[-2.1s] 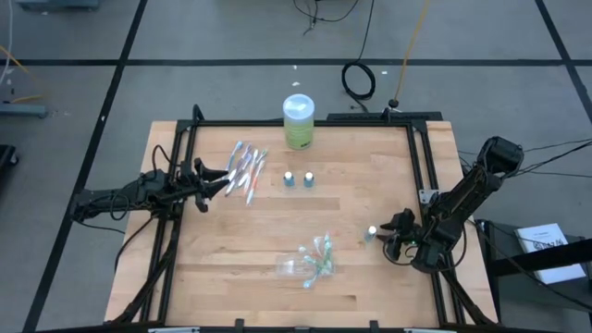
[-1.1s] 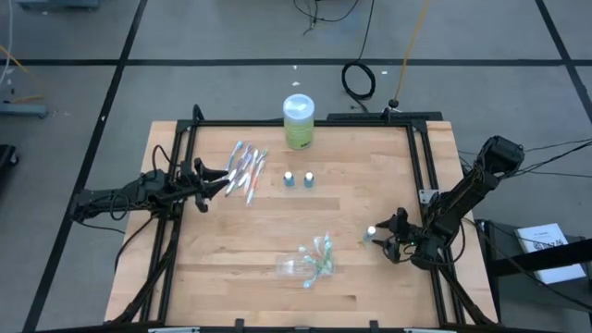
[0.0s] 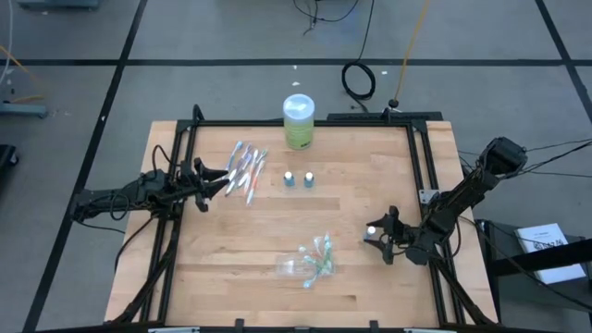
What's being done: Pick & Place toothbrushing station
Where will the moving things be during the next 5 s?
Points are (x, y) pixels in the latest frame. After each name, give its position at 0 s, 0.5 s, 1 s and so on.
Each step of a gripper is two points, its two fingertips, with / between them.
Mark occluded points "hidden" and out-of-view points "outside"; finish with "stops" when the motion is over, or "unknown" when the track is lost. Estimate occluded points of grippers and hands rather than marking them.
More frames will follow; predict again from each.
small blue mouthwash bottle with white cap: (369, 234) (363, 227) (356, 220) (350, 213) (336, 207) (325, 202) stops
robot's left gripper: (229, 172)/(230, 180) (229, 172)/(230, 180) (229, 172)/(230, 180) (228, 169)/(230, 176) (245, 180)/(246, 190) (281, 188)/(281, 199) (314, 188)/(314, 209) (330, 190)/(329, 209) (334, 193)/(332, 211) (333, 192)/(332, 207) (333, 196)/(333, 203)
robot's right gripper: (363, 240)/(365, 225) (363, 237)/(364, 228) (357, 231)/(358, 221) (343, 217)/(346, 206) (326, 208)/(327, 197) (319, 206)/(320, 196) stops

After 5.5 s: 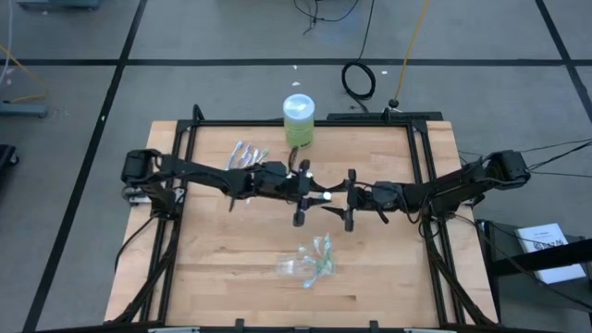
small blue mouthwash bottle with white cap: (325, 197) (314, 218) (303, 239) (295, 257) (300, 262) (302, 263) (305, 261) (307, 260) (307, 260) (306, 261) (302, 263)
robot's left gripper: (330, 192)/(330, 198) (304, 201)/(303, 207) (292, 252)/(289, 259) (300, 256)/(298, 262) (306, 262)/(304, 268) (306, 262)/(304, 268) (308, 260)/(305, 266) (309, 258)/(306, 264) (309, 254)/(306, 265) (310, 253)/(306, 265) (305, 245)/(301, 257)
robot's right gripper: (320, 205)/(322, 190) (338, 194)/(342, 177) stops

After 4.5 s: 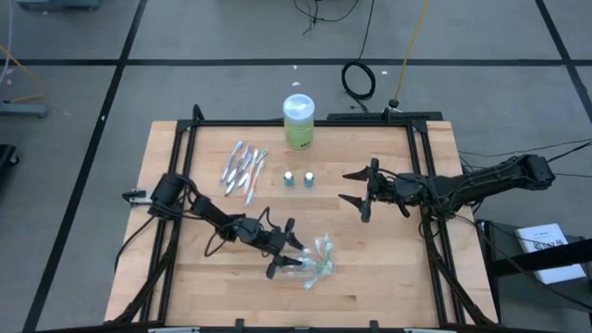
robot's left gripper: (310, 253)/(306, 265) (305, 245)/(301, 257) (282, 213)/(282, 225) (280, 188)/(282, 199) (273, 166)/(277, 177) (278, 164)/(282, 177) (284, 172)/(287, 185) (284, 169)/(287, 183) stops
robot's right gripper: (338, 193)/(342, 176) (338, 193)/(342, 176) (341, 203)/(342, 186) (342, 206)/(342, 189) (343, 190)/(348, 175) (335, 178)/(340, 163) (336, 174)/(341, 160) (335, 179)/(339, 165) stops

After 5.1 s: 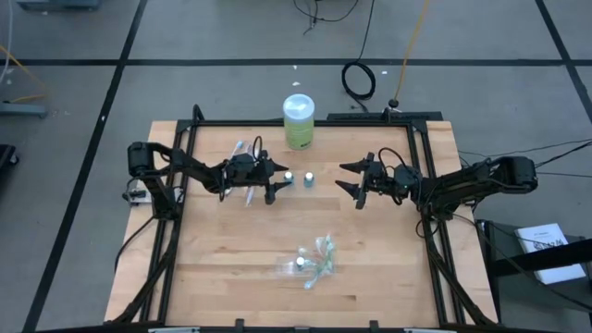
small blue mouthwash bottle with white cap: (289, 179) (289, 179) (289, 179) (290, 178) (288, 201) (293, 228) (299, 244) (303, 249) stops
robot's left gripper: (288, 170)/(291, 183) (289, 172)/(291, 181) (289, 174)/(290, 180) (291, 173)/(292, 180) (288, 195)/(288, 202) (293, 223)/(292, 231) (301, 237)/(300, 245) (304, 243)/(302, 251) (307, 245)/(305, 253) (304, 247)/(302, 255) (302, 246)/(300, 254)

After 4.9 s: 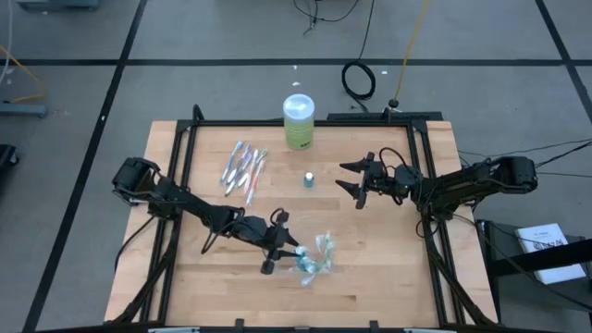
robot's left gripper: (302, 247)/(300, 255) (301, 245)/(299, 252) (302, 240)/(300, 253) (302, 238)/(299, 253) (293, 267)/(287, 282) (302, 274)/(298, 287) (305, 264)/(303, 277) (300, 268)/(296, 282) (299, 226)/(297, 240) (299, 194)/(297, 206) (293, 168)/(292, 180)

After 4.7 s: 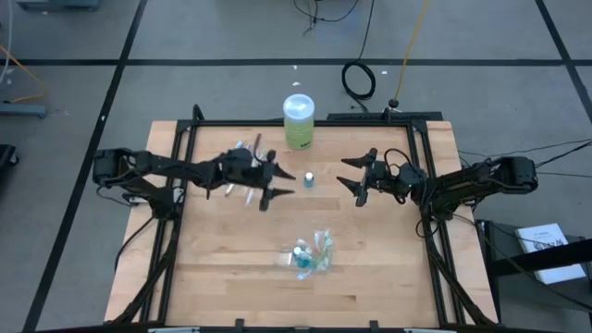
small blue mouthwash bottle with white cap: (309, 179) (309, 179) (309, 179) (309, 179) (309, 179) (309, 180) (309, 180) (309, 180) (309, 180) (305, 190) (293, 216)
robot's left gripper: (296, 179)/(294, 191) (295, 169)/(295, 181) (304, 170)/(304, 180) (306, 172)/(306, 183) (308, 171)/(308, 181) (309, 172)/(309, 182) (308, 172)/(309, 183) (309, 174)/(309, 181) (309, 175)/(309, 180) (305, 178)/(305, 183) (292, 210)/(290, 216)

